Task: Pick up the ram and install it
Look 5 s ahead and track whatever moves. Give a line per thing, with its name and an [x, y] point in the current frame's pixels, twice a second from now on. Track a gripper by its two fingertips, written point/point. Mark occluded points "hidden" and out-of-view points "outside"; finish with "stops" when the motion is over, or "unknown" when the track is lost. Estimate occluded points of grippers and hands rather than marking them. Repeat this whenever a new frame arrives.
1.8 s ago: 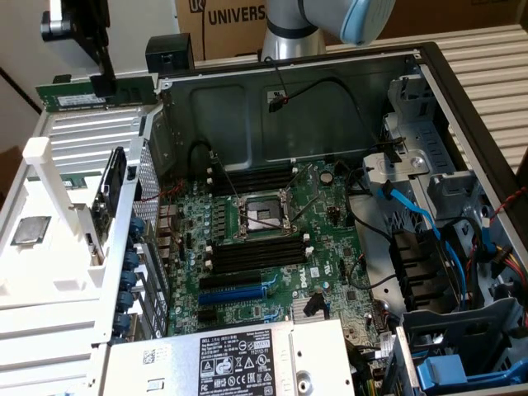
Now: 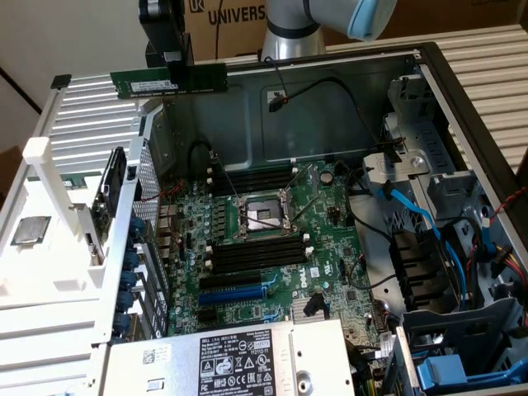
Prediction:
green RAM stick: [170, 81] [190, 84] [211, 88] [231, 92] [237, 99] [240, 108] [243, 116] [244, 123] [245, 129] [246, 136] [247, 146]
black robot gripper: [179, 83]/[180, 78] [200, 87]/[200, 82] [220, 90]/[221, 85] [241, 93]/[241, 88] [247, 101]/[247, 96] [250, 109]/[250, 105] [253, 118]/[253, 113] [254, 124]/[254, 120] [255, 131]/[255, 126] [256, 138]/[256, 133] [257, 149]/[256, 144]

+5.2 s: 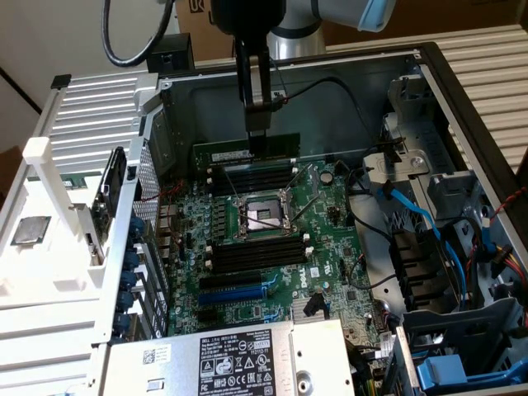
green RAM stick: [248, 151] [248, 158] [248, 161] [248, 161] [248, 161] [249, 163] [250, 166] [253, 167] [256, 169] [257, 176] [258, 184]
black robot gripper: [257, 153]/[257, 148] [258, 161]/[257, 156] [258, 163]/[257, 158] [258, 163]/[257, 158] [258, 163]/[257, 158] [259, 165]/[258, 160] [260, 168]/[259, 163] [263, 170]/[262, 165] [266, 171]/[265, 166] [267, 180]/[266, 175] [268, 188]/[267, 183]

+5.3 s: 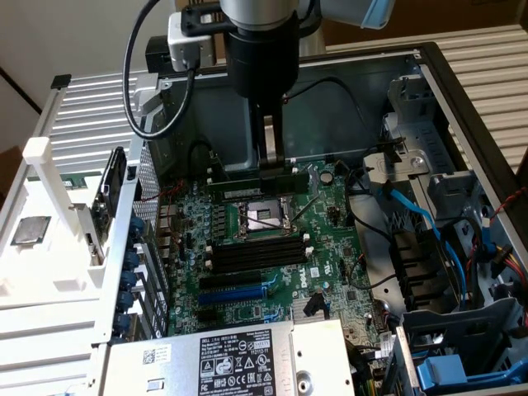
green RAM stick: [258, 188] [259, 194] [260, 199] [260, 202] [261, 206] [261, 209] [262, 213] [261, 218] [261, 222] [261, 227] [260, 232]
black robot gripper: [269, 192]/[268, 187] [269, 198]/[269, 193] [270, 203]/[269, 198] [270, 206]/[270, 201] [271, 209]/[270, 204] [271, 213]/[270, 208] [271, 216]/[271, 211] [271, 221]/[270, 216] [270, 225]/[269, 220] [270, 230]/[269, 225] [270, 235]/[269, 230]

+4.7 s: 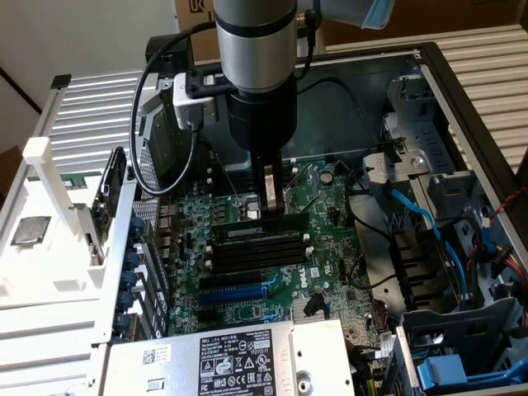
green RAM stick: [261, 229] [260, 233] [259, 236] stops
black robot gripper: [270, 232]/[269, 227] [269, 236]/[269, 231] [269, 239]/[268, 234] stops

